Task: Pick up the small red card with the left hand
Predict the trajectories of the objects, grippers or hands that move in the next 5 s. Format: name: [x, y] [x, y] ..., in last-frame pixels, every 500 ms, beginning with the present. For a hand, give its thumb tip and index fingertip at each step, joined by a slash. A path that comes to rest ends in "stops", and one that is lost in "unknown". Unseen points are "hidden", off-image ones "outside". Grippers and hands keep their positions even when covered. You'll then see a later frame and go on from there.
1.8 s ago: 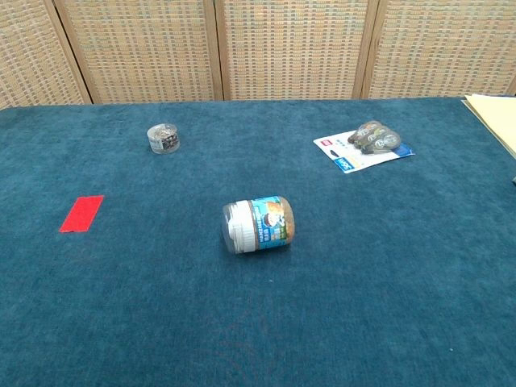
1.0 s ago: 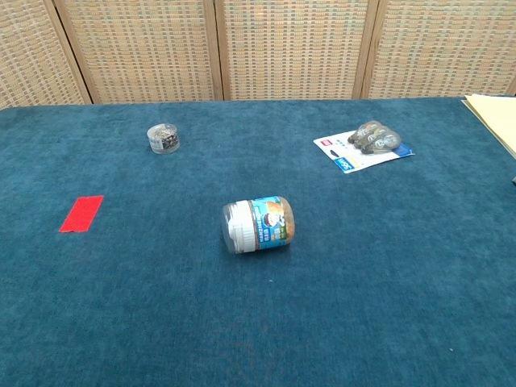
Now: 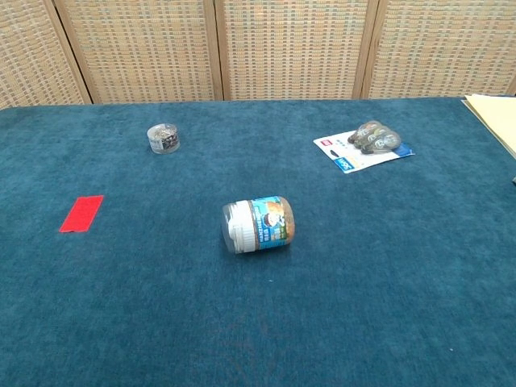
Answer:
left robot hand: outside [6, 210]/[36, 127] [32, 217]/[62, 141] [54, 225]/[85, 155] [66, 231]/[93, 163] [65, 231]/[93, 164] [69, 233]/[97, 168] [69, 235]/[98, 170] [73, 231]/[102, 171] [76, 226]/[104, 164] [78, 219]/[104, 156]

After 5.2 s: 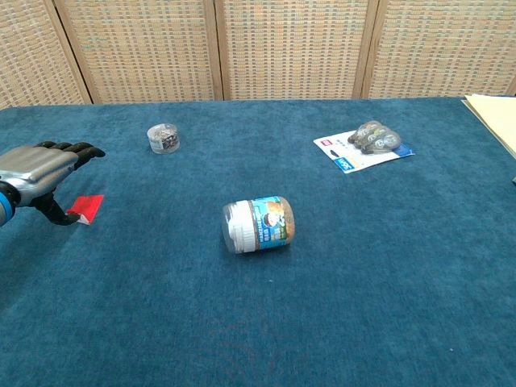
left robot hand: [78, 217]/[103, 155] [80, 218]/[102, 177] [80, 224]/[98, 197] [78, 219]/[96, 195] [60, 222]/[73, 206] [53, 219]/[63, 206] [55, 229]/[65, 215] [58, 229]/[68, 216] [64, 229]/[70, 219] [64, 224]/[69, 219] [64, 221]/[68, 216]

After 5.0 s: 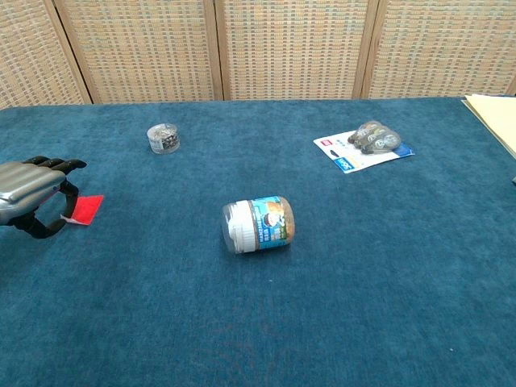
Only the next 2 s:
small red card: [83, 210] [82, 207] [79, 194] [78, 180] [80, 159]
left robot hand: [64, 221]/[68, 216] [64, 212]/[68, 207] [60, 190]/[64, 184] [60, 173]/[63, 165] [65, 149]/[69, 140]

